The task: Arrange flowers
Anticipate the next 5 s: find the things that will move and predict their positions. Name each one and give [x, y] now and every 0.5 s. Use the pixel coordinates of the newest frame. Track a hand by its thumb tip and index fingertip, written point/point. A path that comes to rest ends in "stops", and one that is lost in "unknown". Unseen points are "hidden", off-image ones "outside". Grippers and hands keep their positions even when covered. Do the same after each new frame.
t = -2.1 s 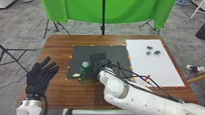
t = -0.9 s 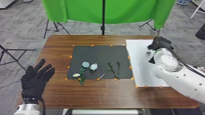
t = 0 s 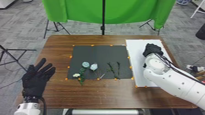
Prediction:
dark teal flower: hidden [157, 53] [157, 53] [157, 53] [157, 53] [157, 53] hidden hidden hidden hidden [115, 62]
right hand: [146, 55]/[144, 54] [138, 54]/[135, 52] [126, 60]/[124, 57] [114, 66]/[114, 62] [102, 72]/[103, 66] [132, 54]/[128, 50] [144, 55]/[141, 52] [154, 56]/[151, 53] [147, 55]/[144, 52] [121, 55]/[119, 53] [117, 62]/[114, 57]

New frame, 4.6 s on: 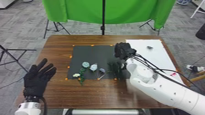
right hand: [118, 57]/[115, 56] [117, 63]/[114, 58] [121, 58]/[123, 51] [145, 49]/[144, 45] [148, 49]/[145, 47] [148, 49]/[145, 46] [149, 47]/[146, 44] [146, 49]/[144, 46] [137, 57]/[135, 53] [128, 65]/[126, 61] [122, 70]/[119, 65]

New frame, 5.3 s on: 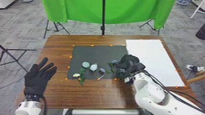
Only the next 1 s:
left hand: [49, 75]/[56, 67] [46, 76]/[52, 69] [45, 78]/[51, 70]
right hand: [121, 70]/[116, 65] [134, 55]/[131, 47] [137, 53]/[140, 41]

